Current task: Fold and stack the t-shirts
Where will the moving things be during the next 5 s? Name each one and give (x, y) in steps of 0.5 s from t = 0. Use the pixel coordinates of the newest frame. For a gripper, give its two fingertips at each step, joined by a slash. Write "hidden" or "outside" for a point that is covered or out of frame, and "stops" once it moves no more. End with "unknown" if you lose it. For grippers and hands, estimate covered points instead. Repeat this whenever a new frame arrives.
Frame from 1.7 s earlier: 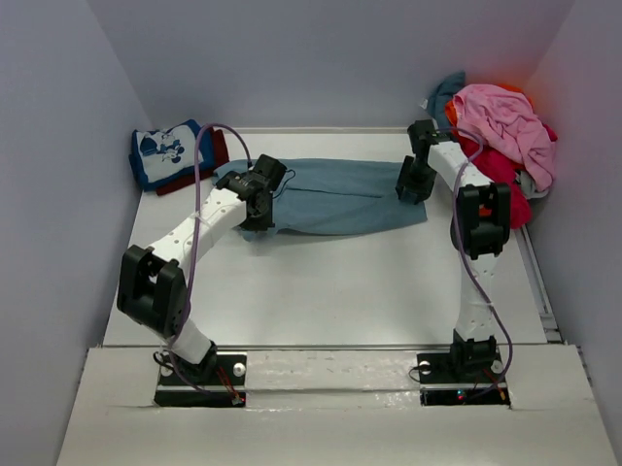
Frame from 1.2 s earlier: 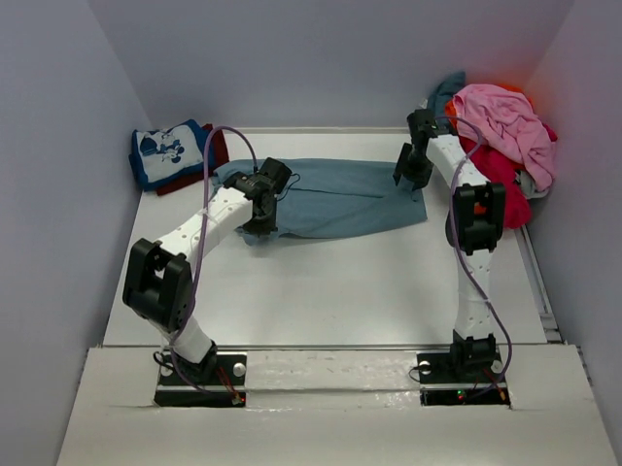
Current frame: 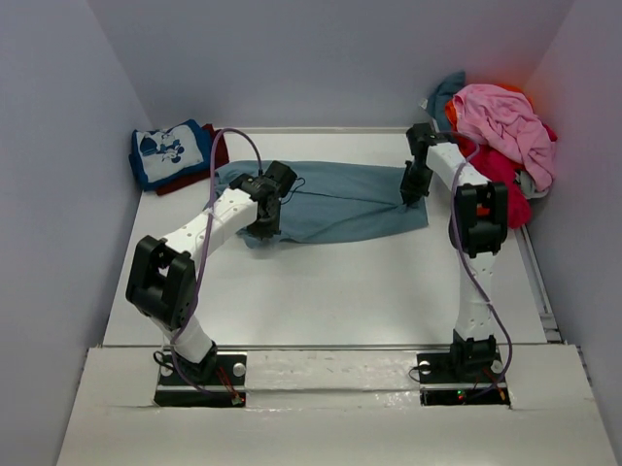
blue-grey t-shirt: (316, 201) (315, 203) (312, 208) (307, 213) (305, 216) (307, 210) (311, 199) stops
robot's left gripper: (263, 238)/(263, 238) (258, 250)/(258, 250) (253, 255)/(253, 255) (254, 258)/(254, 258) (254, 262)/(254, 262) (265, 220)/(265, 220) (253, 183)/(253, 183) (248, 184)/(266, 182) (247, 182)/(265, 180) (237, 201)/(261, 199) (249, 210)/(275, 209)
robot's right gripper: (407, 204)/(407, 204) (418, 203)/(418, 203) (427, 226)/(427, 226) (427, 235)/(427, 235) (427, 239)/(427, 239) (424, 219)/(424, 219) (421, 202)/(421, 202) (423, 207)/(423, 207) (422, 198)/(422, 199) (421, 202)/(423, 202) (415, 199)/(429, 203)

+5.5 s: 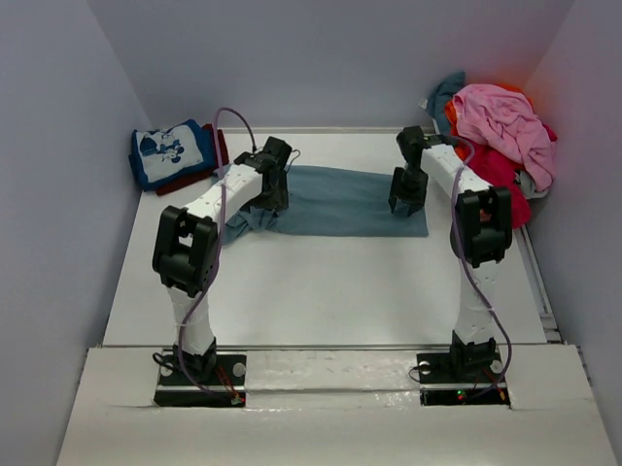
blue-grey t-shirt: (313, 202) (313, 202) (318, 205) (330, 211) (340, 215) stops
robot's left gripper: (251, 211)/(276, 210) (259, 213)/(284, 213) (263, 214)/(287, 215) (293, 220)/(317, 225) (296, 221)/(320, 226) (282, 194)/(308, 197) (276, 228)/(297, 232) (294, 213)/(314, 216) (293, 221)/(313, 224) (288, 218)/(305, 220) (295, 215)/(300, 216)
robot's right gripper: (395, 211)/(409, 214) (391, 221)/(404, 225) (388, 226)/(402, 230) (403, 229)/(417, 234) (418, 220)/(432, 227) (411, 205)/(425, 211) (406, 209)/(420, 214) (403, 210)/(418, 216) (404, 214)/(418, 219) stops

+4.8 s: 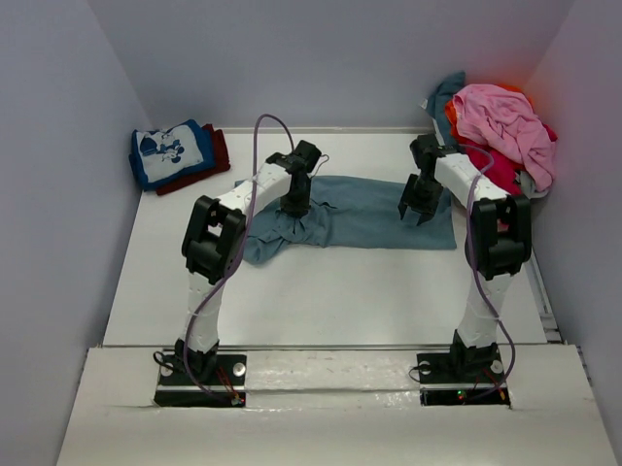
blue-grey t-shirt: (340, 215) (339, 215) (337, 214) (336, 210) (336, 210) (336, 210) (336, 210) (336, 210) (334, 212) (330, 215) (323, 218)
robot's left gripper: (294, 215)/(301, 216) (294, 212)/(294, 212) (276, 180)/(276, 180) (272, 168)/(282, 167) (259, 192)/(284, 189) (262, 213)/(288, 212) (268, 219)/(294, 218) (275, 224)/(301, 222) (269, 232)/(296, 228) (250, 238)/(278, 231) (238, 243)/(265, 236)

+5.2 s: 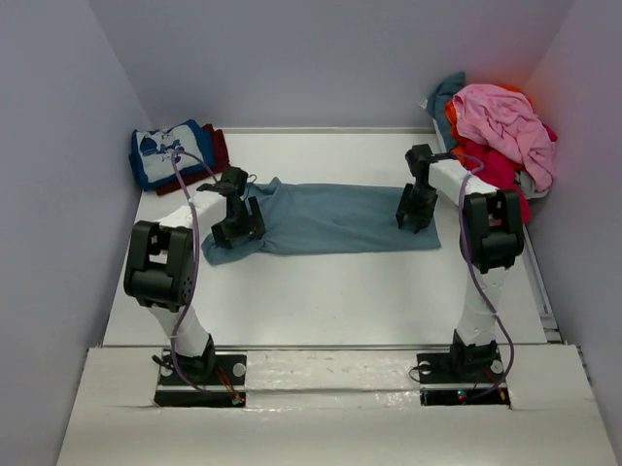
robot's left gripper: (231, 246)/(259, 237) (218, 249)/(246, 240) (213, 253)/(240, 243) (212, 260)/(238, 248) (202, 263)/(228, 248) (197, 245)/(222, 232) (224, 232)/(238, 227) (233, 236)/(242, 233) (223, 242)/(232, 239) (216, 246)/(227, 241) (216, 247)/(228, 242)
robot's right gripper: (402, 227)/(415, 231) (402, 227)/(416, 231) (403, 222)/(417, 227) (402, 204)/(416, 208) (402, 202)/(416, 206) (402, 202)/(416, 206) (402, 202)/(416, 206) (402, 202)/(416, 206) (402, 202)/(416, 206) (403, 214)/(417, 217) (409, 223)/(413, 224)

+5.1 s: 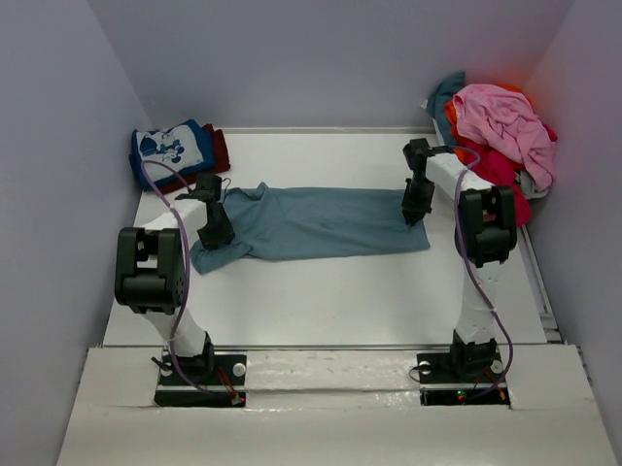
blue-grey t-shirt: (310, 223) (310, 223) (310, 223) (310, 223) (310, 223) (310, 223) (315, 222) (327, 217) (339, 214) stops
robot's left gripper: (216, 247)/(228, 242) (216, 247)/(228, 242) (215, 247)/(227, 242) (213, 243)/(226, 238) (235, 213)/(251, 209) (242, 229)/(258, 225) (245, 225)/(260, 220) (257, 199)/(271, 195) (273, 196)/(288, 193) (271, 198)/(288, 196) (261, 197)/(281, 194)
robot's right gripper: (410, 223)/(413, 224) (416, 220)/(418, 220) (423, 211)/(428, 213) (417, 208)/(431, 212) (401, 211)/(415, 214) (400, 221)/(407, 222) (402, 225)/(406, 226) (416, 257)/(419, 258) (413, 259)/(418, 260) (428, 216)/(433, 217) (432, 227)/(437, 229)

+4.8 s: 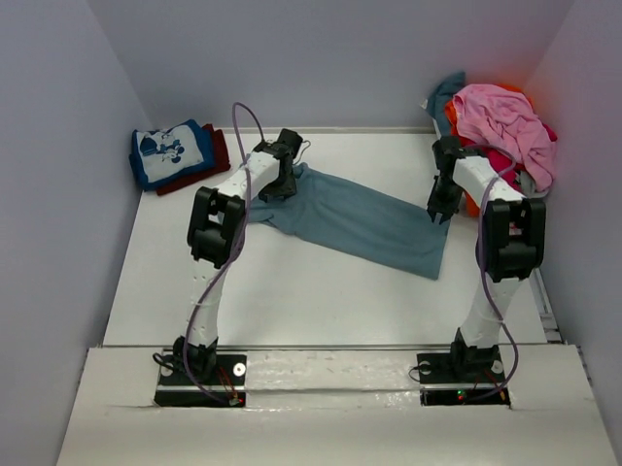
blue-grey t-shirt: (343, 217) (342, 217) (338, 214) (339, 210) (341, 217) (341, 222) (341, 223) (342, 225) (343, 227) (340, 232) (338, 236)
robot's left gripper: (267, 200)/(285, 198) (256, 207)/(277, 203) (248, 212)/(268, 206) (253, 201)/(273, 195) (255, 195)/(275, 190) (256, 193)/(276, 189) (259, 192)/(279, 188) (257, 175)/(279, 172) (271, 184)/(293, 182) stops
robot's right gripper: (435, 221)/(440, 222) (431, 228)/(436, 229) (431, 228)/(436, 229) (429, 230)/(433, 231) (409, 268)/(414, 268) (376, 281)/(381, 281) (370, 273)/(376, 273) (391, 258)/(397, 258) (401, 261)/(408, 261) (400, 265)/(406, 266) (387, 286)/(393, 286)

